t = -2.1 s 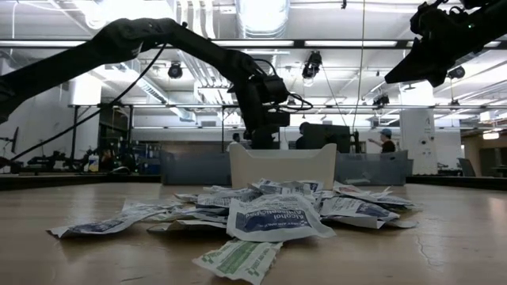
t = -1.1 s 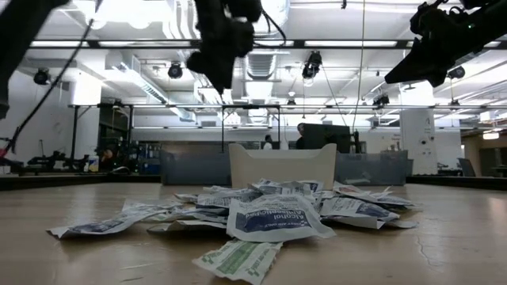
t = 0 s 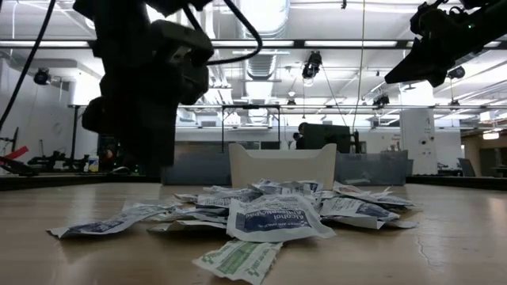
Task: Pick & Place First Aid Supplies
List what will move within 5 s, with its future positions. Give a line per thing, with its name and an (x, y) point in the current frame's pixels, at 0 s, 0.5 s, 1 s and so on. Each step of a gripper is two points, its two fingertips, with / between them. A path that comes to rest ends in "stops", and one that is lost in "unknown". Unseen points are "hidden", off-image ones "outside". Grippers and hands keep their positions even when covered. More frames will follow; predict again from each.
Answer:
small white wipe packet: (149, 206) (146, 207) (143, 204) (178, 199) (224, 193) (260, 189) (260, 189) (260, 189) (262, 190) (265, 191) (266, 191)
robot's left gripper: (158, 172)/(169, 163) (127, 220)/(136, 220) (118, 238)/(118, 238) (151, 185)/(151, 185) (244, 69)/(244, 69) (262, 72)/(262, 72) (254, 137)/(260, 131) (260, 172)/(263, 173) (253, 191)/(255, 193) (253, 192)/(254, 193) (254, 185)/(254, 185)

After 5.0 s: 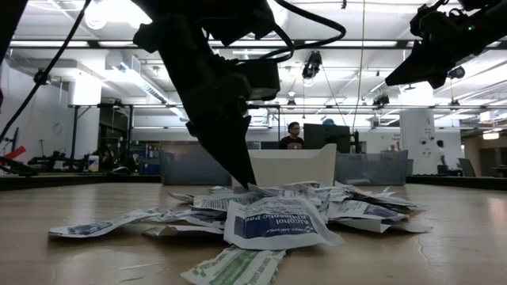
small white wipe packet: (266, 191) (266, 191) (266, 191) (266, 191) (268, 190) (271, 189) (265, 191) (257, 181) (250, 184) (239, 190) (237, 191)
small white wipe packet: (186, 198) (186, 198) (186, 198) (186, 198) (184, 198) (181, 199) (174, 197) stops
small white wipe packet: (225, 191) (225, 191) (225, 191) (225, 191) (225, 189) (224, 188) (218, 190) (216, 192) (216, 192) (214, 192) (209, 192)
green and white bandage: (236, 267) (236, 267) (236, 267) (236, 267) (233, 269) (228, 272) stops
robot's left gripper: (254, 185)/(254, 185) (254, 164)/(254, 164) (248, 167)/(249, 167) (255, 164)/(256, 164) (253, 195)/(254, 198) (253, 199)/(253, 199) (243, 197)/(243, 197) (257, 169)/(257, 169) (251, 172)/(251, 172) (241, 183)/(241, 184) (241, 184)/(241, 185)

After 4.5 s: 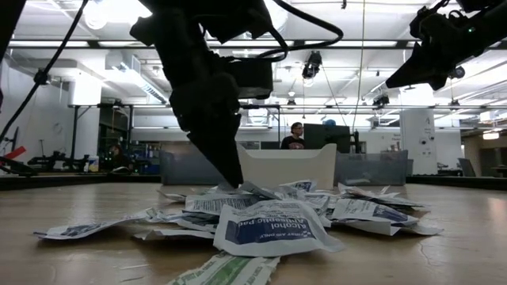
small white wipe packet: (239, 190) (237, 191) (235, 192) (232, 193) (230, 189) (244, 155) (287, 86) (283, 92) (281, 120) hidden hidden
small white wipe packet: (214, 192) (209, 192) (204, 192) stops
robot's left gripper: (241, 183)/(241, 184) (241, 184)/(241, 185) (239, 194)/(239, 195) (220, 213)/(219, 215) (228, 205)/(228, 205) (241, 159)/(241, 159) (286, 76)/(286, 76) (276, 81)/(276, 81) (281, 122)/(281, 122) (277, 152)/(277, 152) (271, 157)/(271, 157)

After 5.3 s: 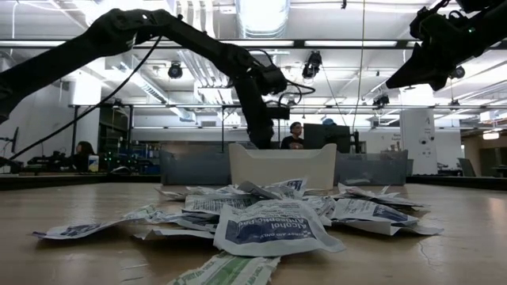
small white wipe packet: (173, 195) (173, 195) (173, 195) (173, 195) (173, 195) (169, 196) (163, 196) (154, 189) (144, 179) (139, 166) (178, 135)
small white wipe packet: (200, 192) (200, 192) (200, 192) (200, 192) (200, 192) (196, 192) (190, 192) (182, 189) (174, 184) (181, 176) (167, 194)
robot's left gripper: (269, 152)/(269, 154) (246, 108)/(248, 108) (219, 104)/(224, 102) (181, 149)/(188, 149) (166, 180)/(176, 182) (164, 197)/(175, 199) (153, 207)/(160, 209) (158, 197)/(158, 197) (145, 185)/(145, 185) (165, 163)/(165, 163) (163, 147)/(163, 147)

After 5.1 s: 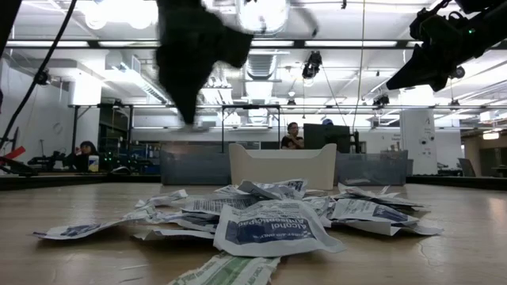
small white wipe packet: (189, 128) (223, 129) (256, 130) (284, 141) hidden hidden hidden hidden hidden hidden hidden
robot's left gripper: (193, 131)/(193, 131) (271, 75)/(271, 75) (275, 95)/(275, 95) (282, 134)/(282, 134) (280, 157)/(280, 157) (277, 156)/(282, 157) (250, 118)/(256, 118) (202, 78)/(210, 74) (186, 100)/(196, 91) (169, 138)/(177, 130) (180, 140)/(185, 131)

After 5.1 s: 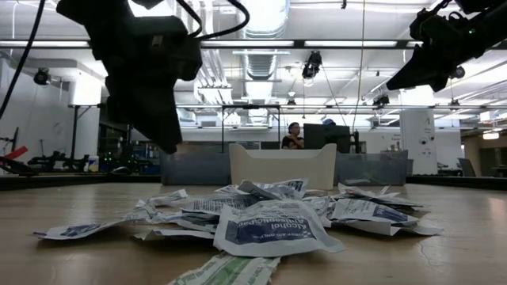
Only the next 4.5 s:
small white wipe packet: (162, 199) (162, 199) (162, 199) (162, 199) (159, 199) (157, 199) (171, 178) (208, 127) (278, 36) hidden
robot's left gripper: (176, 146)/(181, 138) (169, 157)/(169, 152) (161, 186)/(161, 187) (166, 199)/(167, 201) (149, 225)/(150, 227) (151, 223)/(151, 223) (167, 177)/(167, 177) (216, 132)/(216, 132) (296, 20)/(296, 20) outside

